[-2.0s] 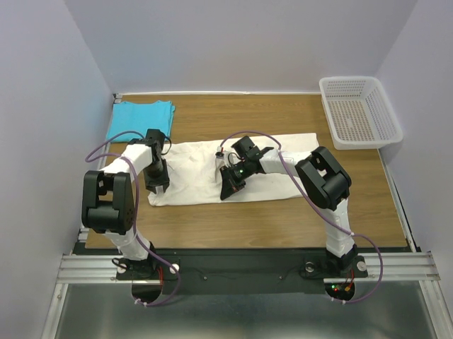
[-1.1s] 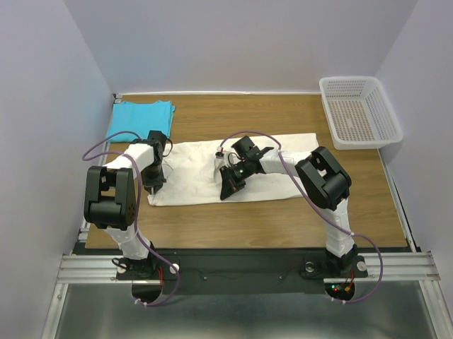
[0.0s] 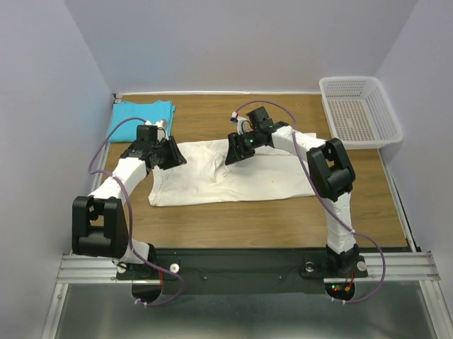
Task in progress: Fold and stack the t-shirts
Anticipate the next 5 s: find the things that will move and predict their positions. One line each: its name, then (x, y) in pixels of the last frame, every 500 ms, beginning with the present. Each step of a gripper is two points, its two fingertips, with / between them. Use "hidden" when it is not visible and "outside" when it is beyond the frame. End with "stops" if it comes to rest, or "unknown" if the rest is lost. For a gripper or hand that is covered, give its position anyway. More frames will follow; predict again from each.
robot's left gripper: (181, 163)/(186, 161) (187, 179)/(192, 177) (188, 182)/(192, 180) (188, 181)/(192, 179) (189, 180)/(193, 178) (189, 180)/(193, 178) (189, 180)/(193, 178) (189, 180)/(194, 178) (189, 180)/(194, 178) (170, 168)/(175, 165) (168, 174)/(174, 171)
robot's right gripper: (225, 164)/(232, 162) (225, 166)/(231, 164) (223, 170)/(225, 169) (229, 165)/(229, 165) (229, 161)/(229, 161) (229, 153)/(235, 149) (221, 155)/(227, 151) (219, 157)/(224, 154) (213, 159)/(213, 159) (189, 169)/(189, 169) (202, 172)/(205, 165)

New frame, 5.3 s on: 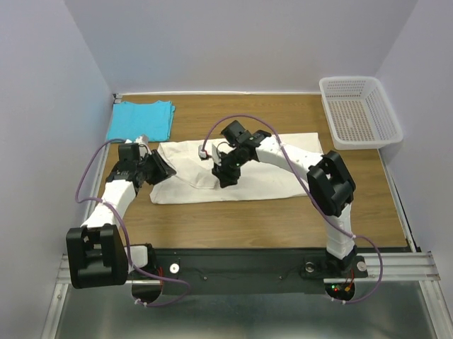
robot's left gripper: (170, 175)/(175, 172) (173, 181)/(177, 178) (174, 188)/(179, 185) stops
robot's right gripper: (220, 187)/(220, 178) (218, 186)/(218, 183) (216, 189)/(217, 187) (210, 183)/(211, 181) (221, 160)/(222, 158) (218, 171)/(219, 161) (212, 178)/(208, 166) (214, 179)/(211, 173) (210, 172)/(210, 172) (218, 169)/(218, 169) (219, 160)/(219, 160)

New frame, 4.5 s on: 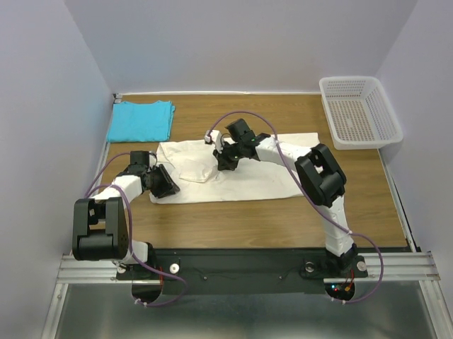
robot's right gripper: (218, 169)/(218, 169) (219, 160)/(219, 160) (222, 160)/(222, 160) (225, 159)/(225, 159) (224, 156)/(230, 153) (200, 167)/(199, 154) (200, 180)/(197, 168) (197, 169)/(197, 162) (199, 160)/(199, 160) (209, 151)/(213, 144) (227, 144)/(235, 137)

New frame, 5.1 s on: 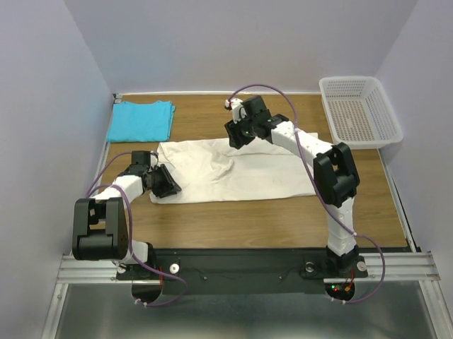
robot's left gripper: (176, 191)/(180, 189) (176, 191)/(180, 189) (176, 191)/(180, 189) (176, 191)/(180, 189) (176, 191)/(180, 189) (170, 168)/(175, 165) (157, 181)/(165, 174) (152, 199)/(159, 191) (148, 208)/(155, 199) (152, 206)/(158, 199) (155, 201)/(156, 199)
robot's right gripper: (229, 145)/(237, 139) (227, 160)/(236, 157) (229, 162)/(231, 161) (235, 160)/(235, 160) (235, 162)/(239, 160) (254, 143)/(265, 134) (317, 165)/(331, 161) (337, 182)/(351, 182) (336, 184)/(350, 185) (332, 188)/(345, 189) (330, 188)/(339, 188)

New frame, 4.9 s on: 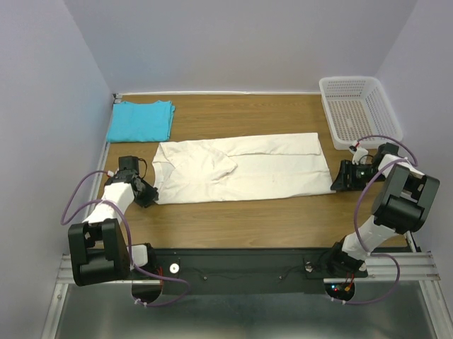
white t-shirt: (243, 169) (243, 169) (248, 171) (254, 176) (260, 182) stops
robot's left gripper: (154, 201)/(156, 199) (156, 199)/(156, 199) (156, 197)/(156, 197) (160, 197)/(160, 196) (166, 192)/(169, 188) (142, 169)/(159, 159) (140, 167)/(158, 158) (145, 169)/(161, 160) (171, 146)/(185, 141) (179, 142)/(190, 141) (184, 145)/(187, 145)
robot's right gripper: (331, 188)/(340, 189) (330, 191)/(332, 191) (339, 195)/(339, 195) (347, 209)/(347, 209) (354, 217)/(365, 216) (334, 171)/(345, 163) (227, 138)/(229, 125) (197, 137)/(204, 129) (229, 127)/(236, 120) (251, 134)/(258, 128) (259, 141)/(266, 136)

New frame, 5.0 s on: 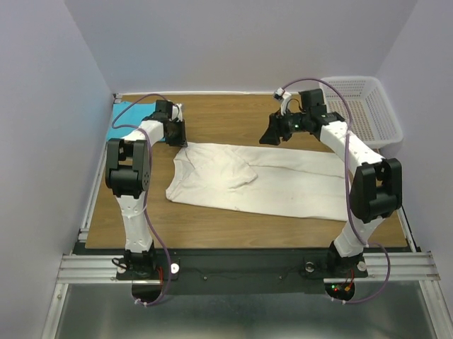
white t-shirt: (260, 182) (259, 180) (254, 169) (255, 168) (255, 168) (255, 168) (255, 168) (255, 168) (258, 167) (268, 163) (273, 161)
robot's left gripper: (184, 145)/(187, 145) (186, 141)/(186, 141) (194, 118)/(194, 118) (191, 108)/(201, 107) (149, 91)/(168, 87) (134, 154)/(153, 148) (142, 160)/(159, 154) (143, 162)/(160, 155) (144, 163)/(160, 157) (145, 163)/(161, 156) (165, 161)/(178, 155)
robot's right gripper: (259, 141)/(266, 136) (274, 137)/(281, 133) (281, 138)/(289, 133) (284, 145)/(292, 139) (259, 193)/(261, 181) (227, 130)/(238, 122) (228, 123)/(239, 120) (227, 127)/(235, 124) (232, 128)/(233, 127) (248, 121)/(248, 121) (260, 115)/(271, 116)

